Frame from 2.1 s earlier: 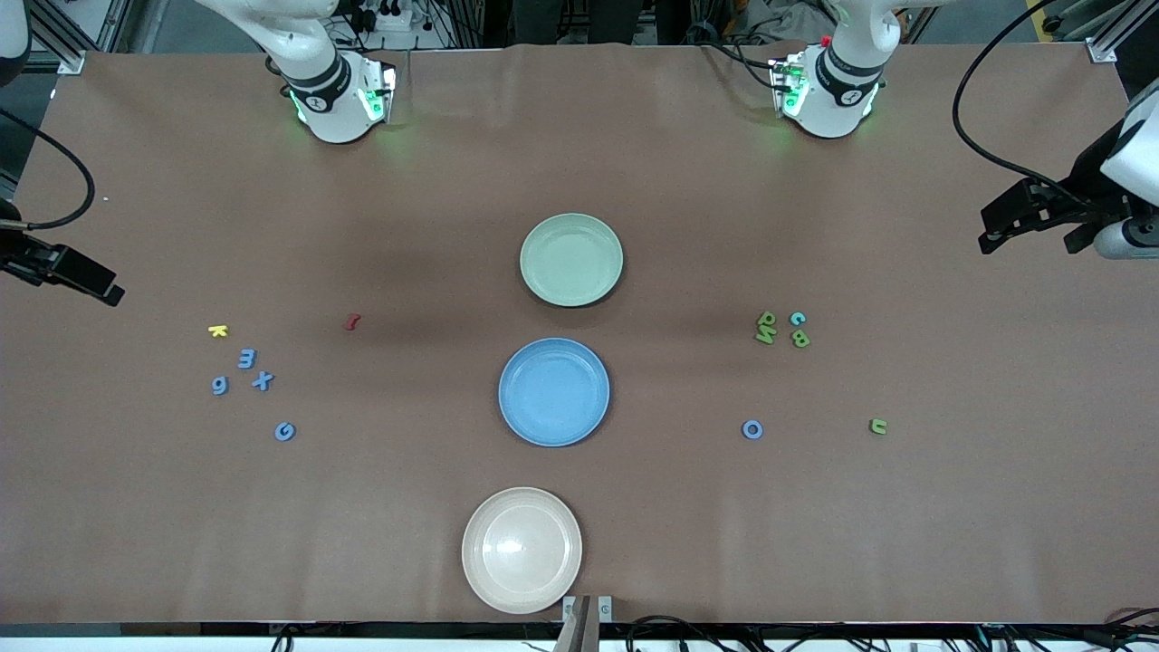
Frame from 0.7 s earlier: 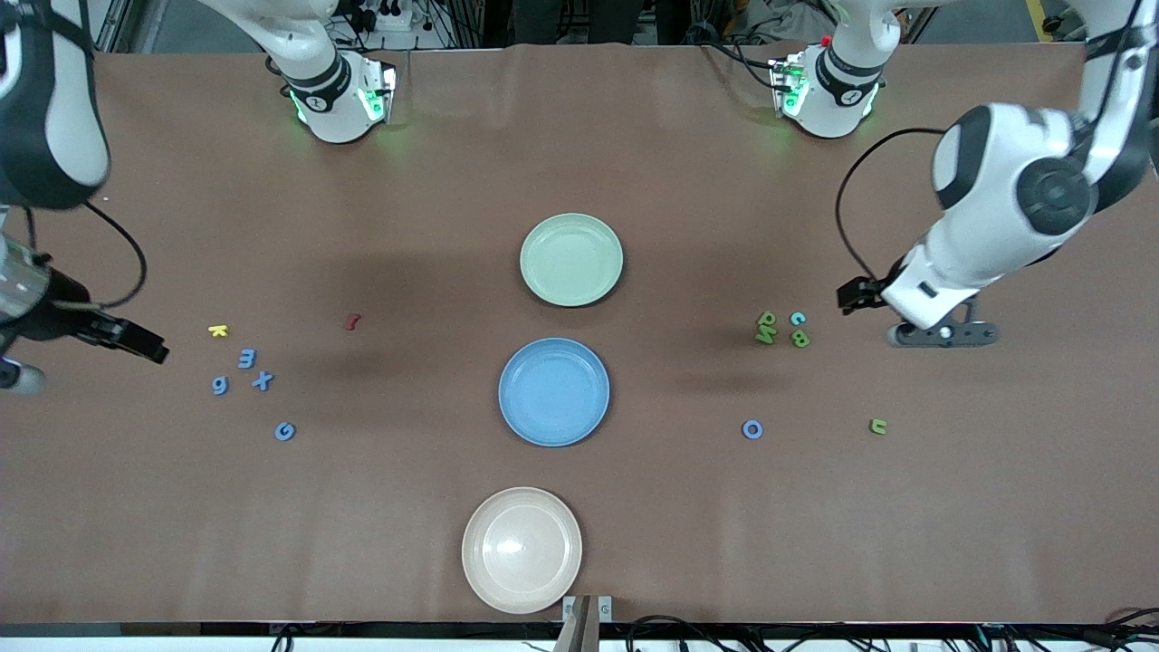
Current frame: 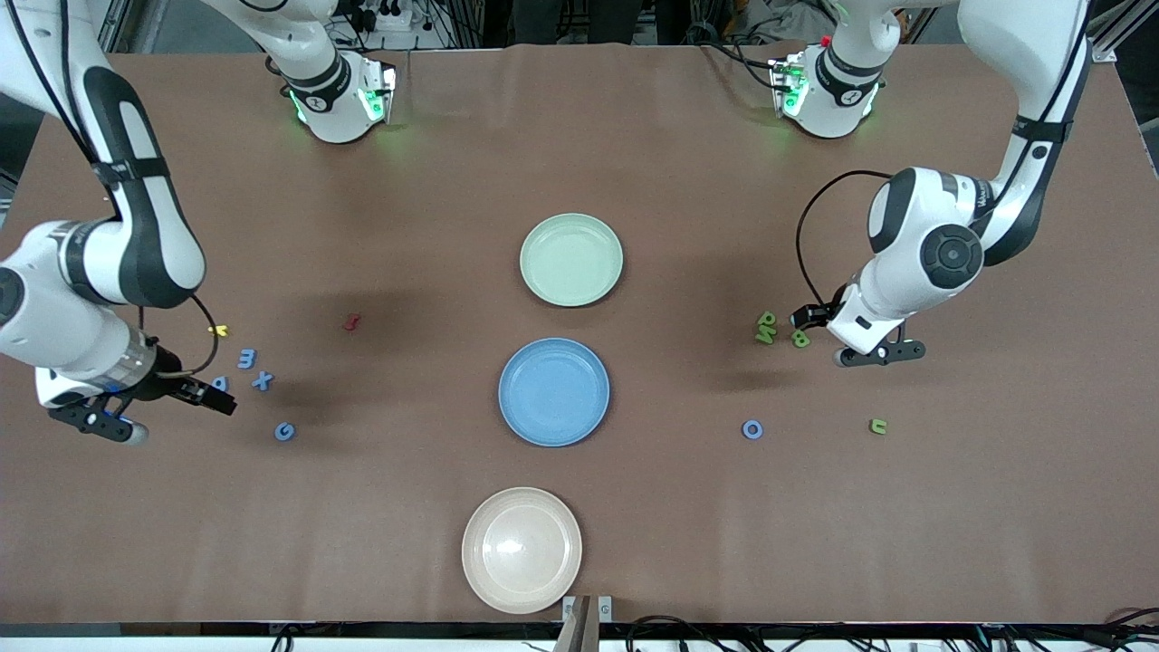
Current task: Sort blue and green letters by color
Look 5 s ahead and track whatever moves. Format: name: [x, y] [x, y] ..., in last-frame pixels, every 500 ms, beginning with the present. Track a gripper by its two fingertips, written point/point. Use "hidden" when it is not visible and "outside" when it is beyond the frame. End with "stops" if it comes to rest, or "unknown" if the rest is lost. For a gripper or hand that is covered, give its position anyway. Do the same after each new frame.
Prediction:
blue letter G: [284, 431] [284, 431] [284, 431] [284, 431] [284, 431] [284, 432] [294, 438] [356, 433] [460, 412] [544, 376] [558, 387]
green letter B: [800, 339] [800, 339] [800, 339] [800, 340] [799, 342] [794, 344] [711, 324] [604, 273] [577, 255] stops
robot's left gripper: [803, 327]/[847, 322] [795, 331]/[833, 323] [785, 338]/[819, 331] [787, 340]/[818, 333] [789, 342]/[809, 337] [793, 349]/[806, 347] [702, 330]/[716, 328] [602, 277]/[615, 274] [575, 250]/[588, 246] [580, 280]/[616, 269] [665, 344]/[713, 343]
robot's right gripper: [185, 393]/[230, 409] [240, 409]/[280, 427] [258, 414]/[296, 432] [258, 418]/[298, 435] [266, 424]/[297, 435] [273, 431]/[288, 437] [264, 433]/[279, 440] [342, 432]/[359, 439] [456, 411]/[474, 415] [535, 371]/[554, 373] [523, 372]/[562, 382]

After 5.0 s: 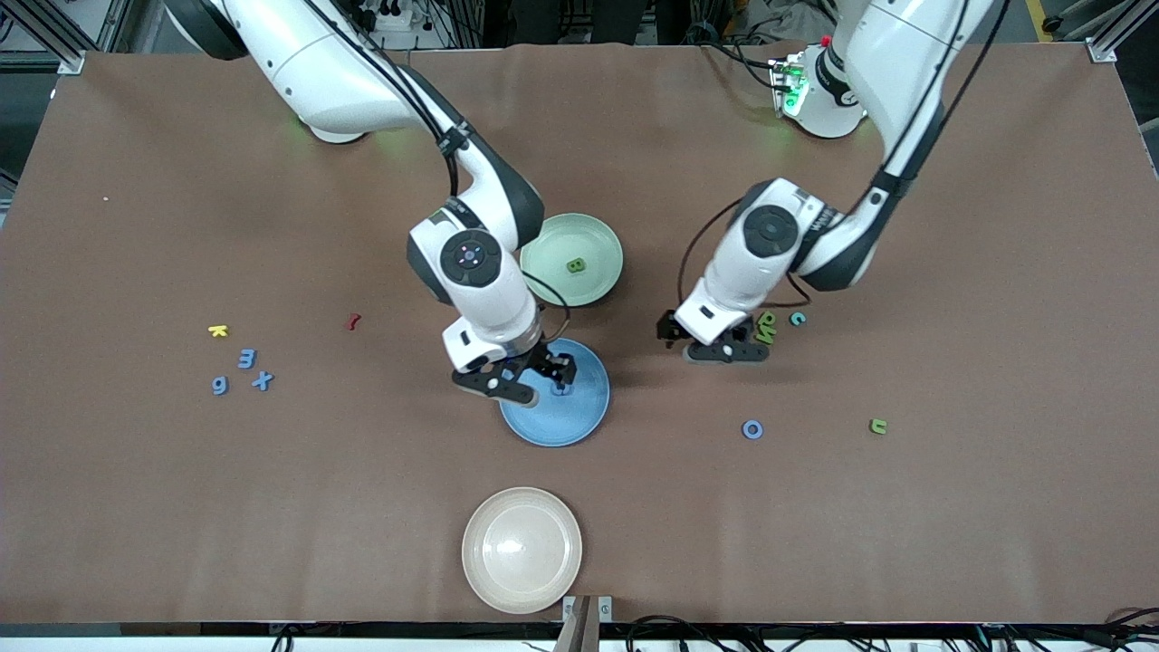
blue letter X: [263, 380] [263, 380] [263, 380] [263, 380] [263, 380] [263, 380] [264, 382] [272, 390] [311, 400] [421, 390] [517, 381]
green letter N: [764, 335] hidden hidden hidden hidden hidden hidden hidden hidden [590, 255] [590, 255]
robot's left gripper: [669, 345]/[716, 346] [723, 347]/[767, 364] [733, 332]/[775, 352] [751, 334]/[780, 346] [762, 334]/[778, 341] [714, 334]/[731, 339] [622, 278]/[639, 280] [578, 243]/[605, 243] [590, 269]/[636, 264] [676, 307]/[723, 311] [717, 304]/[762, 321]
robot's right gripper: [520, 373]/[560, 383] [422, 399]/[469, 419] [282, 409]/[329, 431] [238, 376]/[282, 393] [228, 366]/[268, 384] [245, 369]/[283, 387] [260, 377]/[280, 387] [263, 383]/[274, 388] [305, 397]/[318, 400] [416, 387]/[430, 388] [513, 381]/[527, 381]

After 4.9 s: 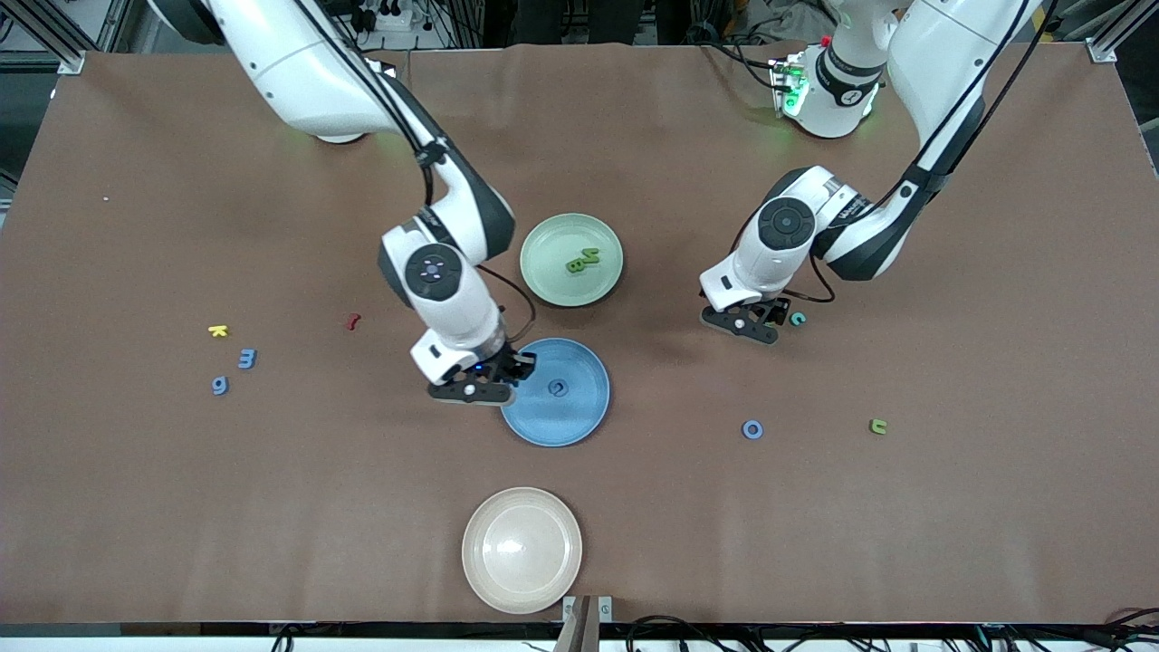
blue letter X: [513, 380] [543, 388] stops
blue letter E: [246, 359] [246, 359] [246, 359] hidden [246, 359] [246, 359] [246, 359] [246, 360] [246, 362] [268, 373] [341, 391]
robot's left gripper: [715, 305]/[760, 321] [739, 310]/[783, 330] [745, 310]/[785, 329] [742, 305]/[775, 322] [741, 306]/[774, 322] [742, 307]/[773, 323] [744, 310]/[775, 325] [752, 314]/[779, 327] [757, 320]/[770, 326] [703, 312]/[716, 317] [613, 270]/[626, 273]
robot's right gripper: [502, 381]/[517, 381] [516, 383]/[550, 386] [417, 399]/[466, 406] [301, 396]/[350, 401] [222, 375]/[271, 380] [206, 356]/[252, 361] [221, 352]/[267, 356] [231, 353]/[270, 358] [244, 358]/[257, 360] [253, 364]/[266, 367] [333, 391]/[345, 395]

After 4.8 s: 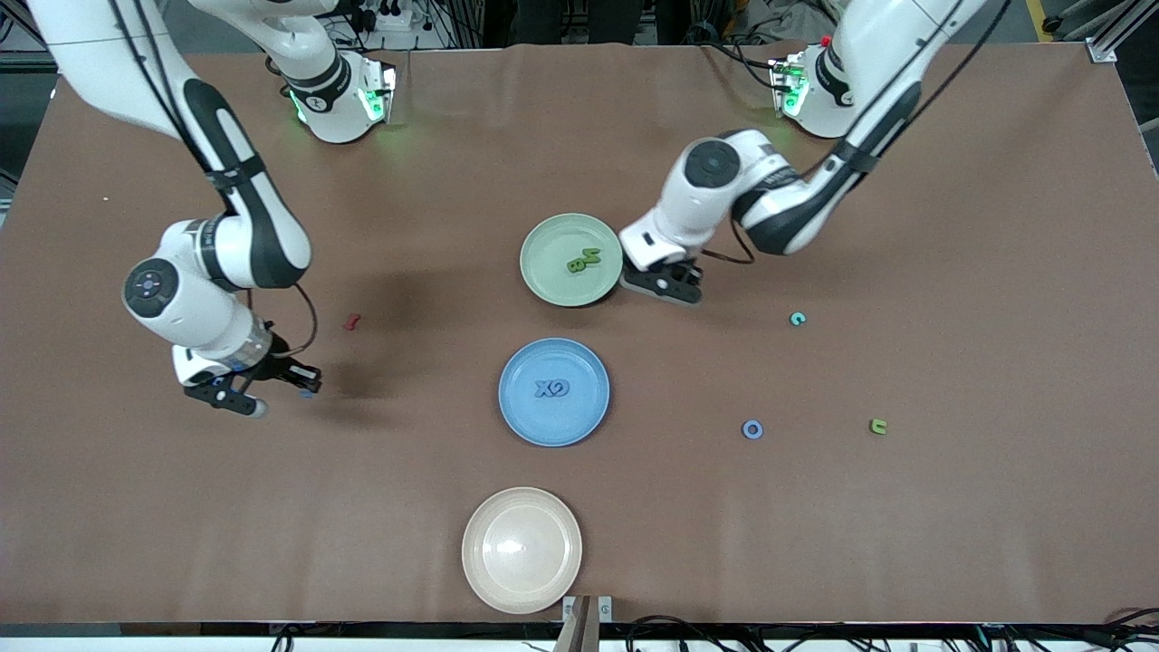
blue letter E: [308, 388] [407, 398] [519, 396] [547, 407] [558, 411] stops
robot's left gripper: [643, 286]/[656, 290] [578, 245]/[593, 247] [574, 262]/[622, 260] [702, 349]/[755, 355] [807, 388]/[858, 401] [829, 410]/[878, 422] [843, 414]/[887, 428] [851, 416]/[891, 430] [869, 420]/[901, 429] [870, 421]/[894, 428] [872, 423]/[886, 427]
robot's right gripper: [304, 383]/[316, 387] [403, 396]/[416, 398] [517, 394]/[530, 396] [531, 385]/[560, 391] [461, 400]/[507, 411] [324, 407]/[371, 413] [223, 398]/[273, 398] [176, 380]/[227, 380] [187, 382]/[236, 382] [200, 381]/[245, 381] [213, 380]/[232, 381]

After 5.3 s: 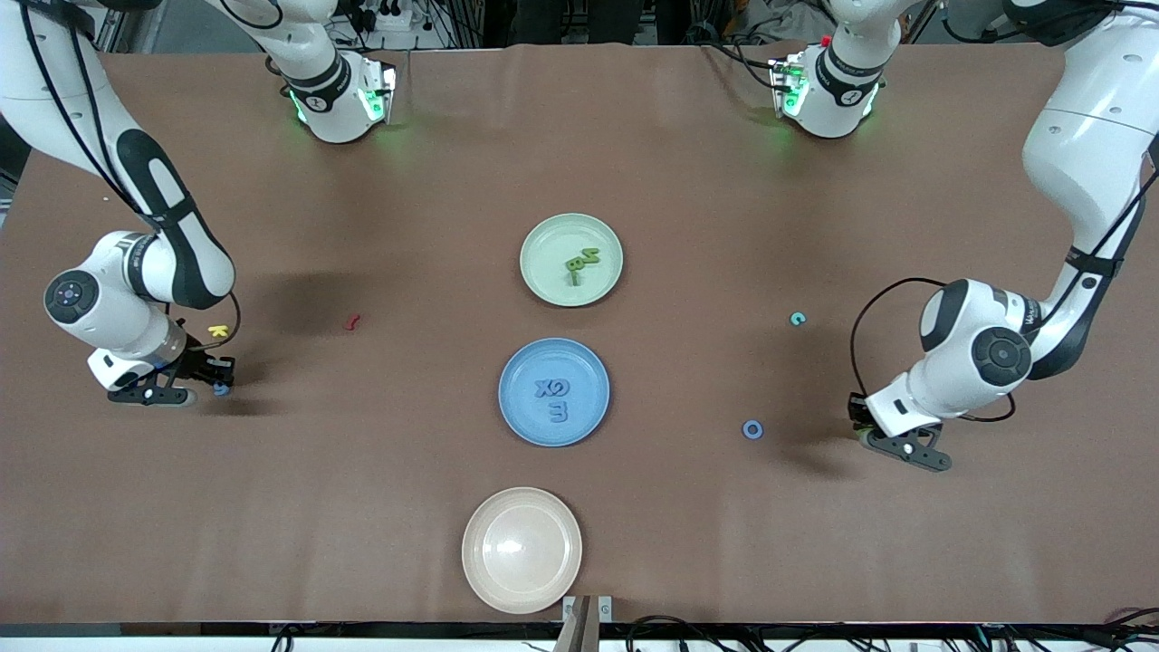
blue lowercase letter g: [219, 386] [219, 386] [243, 398] [279, 411] [357, 420] [466, 397] [494, 407] [521, 416] stops
green letter u: [864, 426] [781, 400] hidden hidden hidden [570, 250] stops
robot's left gripper: [858, 426]/[871, 431] [776, 399]/[790, 403] [652, 338]/[666, 340] [569, 264]/[583, 264] [550, 255]/[581, 250] [620, 340]/[672, 330] [754, 395]/[810, 387] [818, 394]/[877, 393] [905, 340]/[972, 337] [961, 290]/[1036, 286] [1010, 270]/[1090, 264]
robot's right gripper: [215, 381]/[229, 381] [215, 380]/[228, 381] [226, 386]/[239, 387] [273, 408]/[286, 411] [355, 411]/[368, 413] [456, 394]/[470, 394] [511, 394]/[525, 392] [505, 397]/[544, 394] [386, 420]/[438, 421] [236, 413]/[291, 417] [128, 362]/[197, 366]

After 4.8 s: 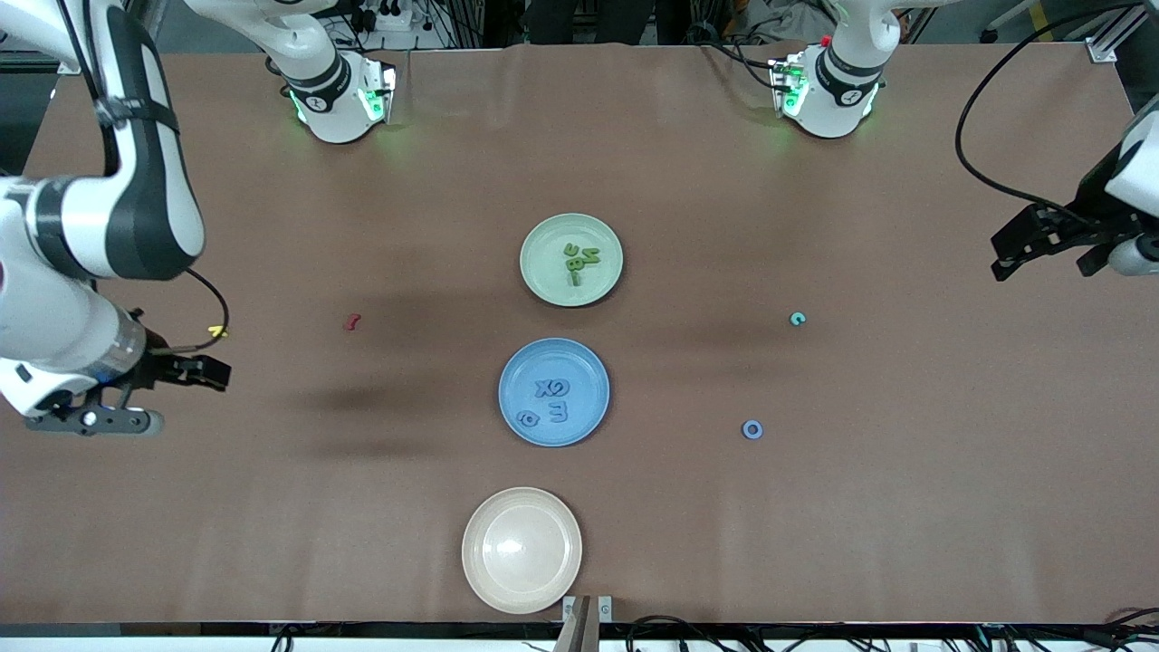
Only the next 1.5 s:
robot's left gripper: [998, 277]/[1077, 271] [1012, 256]/[1093, 250] [1012, 247]/[1093, 241] [1006, 247]/[1086, 242]
robot's right gripper: [156, 383]/[221, 385] [67, 313]/[143, 320] [25, 252]/[104, 261] [22, 236]/[98, 245]

